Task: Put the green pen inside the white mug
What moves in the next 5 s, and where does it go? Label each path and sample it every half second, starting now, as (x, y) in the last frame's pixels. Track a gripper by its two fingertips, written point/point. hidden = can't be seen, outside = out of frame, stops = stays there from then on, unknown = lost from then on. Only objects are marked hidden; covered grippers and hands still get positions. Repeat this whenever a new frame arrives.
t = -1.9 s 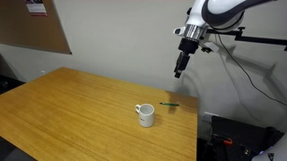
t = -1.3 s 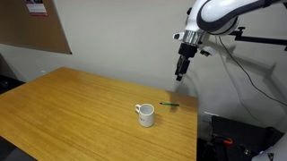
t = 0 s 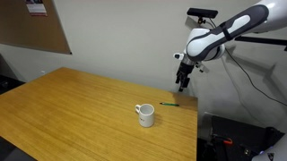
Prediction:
gripper: (177, 83)/(180, 91) (177, 85)/(181, 93) (177, 90)/(180, 98) (176, 92)/(179, 100) (176, 95)/(179, 103) (176, 97)/(179, 105) (175, 98)/(178, 107) (174, 99)/(177, 107) (172, 99)/(174, 107) (171, 98)/(171, 107) (170, 100)/(170, 106)

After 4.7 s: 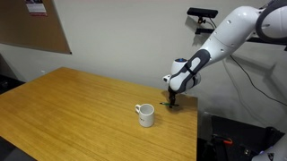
green pen: (169, 104) (169, 104) (168, 102) (166, 98) (165, 89) (165, 87) (162, 88) (160, 89) (155, 86) stops
gripper: (170, 99)/(171, 107) (169, 101)/(170, 105) (169, 102)/(169, 103) (166, 98)/(166, 100) (165, 89)/(165, 90) (165, 86)/(165, 87) (162, 87)/(162, 89) (160, 89)/(160, 90) (154, 86)/(154, 87) stops

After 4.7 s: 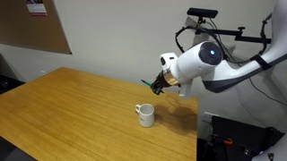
green pen: (152, 86) (152, 86) (152, 86) (151, 87) (150, 87) (146, 88) (145, 90) (143, 92) (143, 96) (143, 99) (144, 103)
gripper: (152, 86)/(152, 88) (152, 86)/(152, 87) (152, 86)/(151, 88) (151, 86)/(150, 87) (150, 87)/(149, 89) (147, 88)/(145, 90) (145, 89)/(143, 90) (143, 91)/(142, 93) (142, 95)/(141, 97) (143, 98)/(141, 99) (143, 100)/(141, 101)

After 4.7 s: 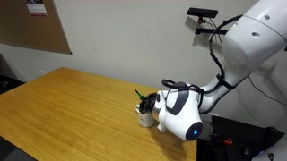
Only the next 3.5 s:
green pen: (143, 99) (144, 105) (146, 111) stops
gripper: (143, 98)/(141, 100) (143, 100)/(141, 102) (146, 98)/(139, 106) (147, 98)/(137, 110) (146, 93)/(135, 106) (146, 95)/(137, 108) (150, 110)/(144, 124) (147, 122)/(142, 140)

